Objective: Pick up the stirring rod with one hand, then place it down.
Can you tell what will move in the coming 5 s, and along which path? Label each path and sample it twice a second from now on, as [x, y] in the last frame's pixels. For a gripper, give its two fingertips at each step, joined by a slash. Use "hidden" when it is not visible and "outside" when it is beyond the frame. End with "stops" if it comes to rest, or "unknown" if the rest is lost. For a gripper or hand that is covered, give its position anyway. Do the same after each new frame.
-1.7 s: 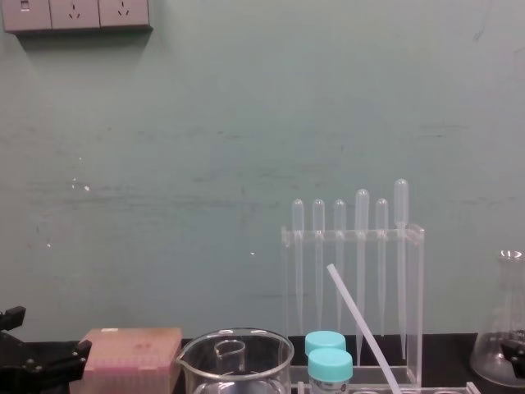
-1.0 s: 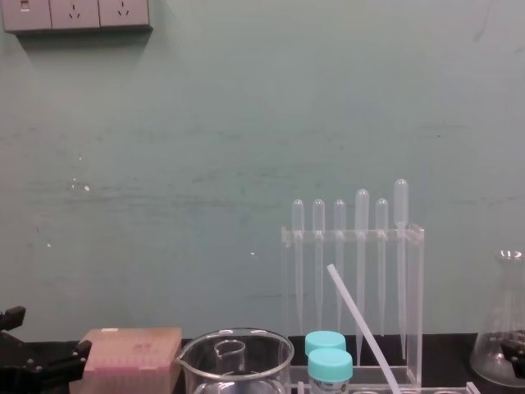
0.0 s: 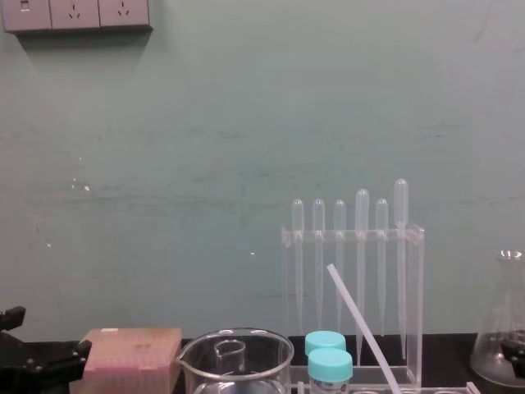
white stirring rod: [385, 366] [385, 366] [385, 366] [385, 366] [385, 366] [385, 366] [385, 366] [390, 339] [396, 311] [400, 277] [400, 220]
right black gripper: [504, 348]/[523, 322] [434, 318]/[467, 295] [363, 288]/[409, 268] [326, 295]/[374, 276] [314, 309]/[363, 291] [322, 306]/[356, 293] [329, 303]/[349, 294] [345, 272]/[364, 265] [361, 241]/[379, 236] [375, 204]/[392, 202] [379, 147]/[397, 144]

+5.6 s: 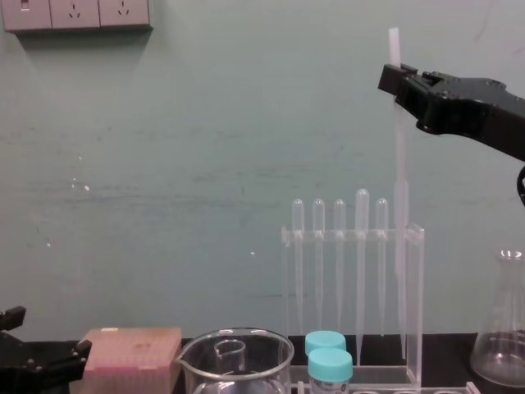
white stirring rod: [399, 152] [399, 162] [398, 171] [397, 178] [395, 183] [393, 186] [391, 198] [401, 249] [393, 277] [399, 290] [402, 310]
right black gripper: [385, 77]/[403, 76] [383, 87]/[401, 85] [382, 97]/[400, 94] [379, 104]/[397, 101] [377, 109]/[395, 107] [375, 113]/[393, 111] [374, 124]/[392, 122] [383, 175]/[401, 173] [372, 205]/[390, 203] [378, 219]/[394, 216] [381, 239]/[397, 236]

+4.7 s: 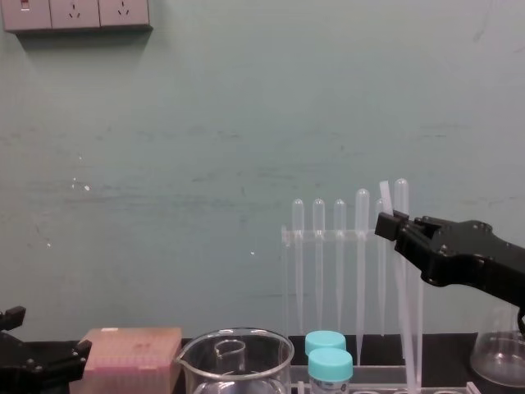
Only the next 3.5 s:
white stirring rod: [401, 295] [402, 319] [391, 338] [392, 348] [387, 352] stops
right black gripper: [380, 224]/[396, 222] [381, 250]/[397, 246] [370, 270]/[386, 268] [369, 280]/[384, 276] [359, 286]/[382, 275] [350, 291]/[388, 270] [386, 299]/[427, 274] [477, 306]/[509, 282]

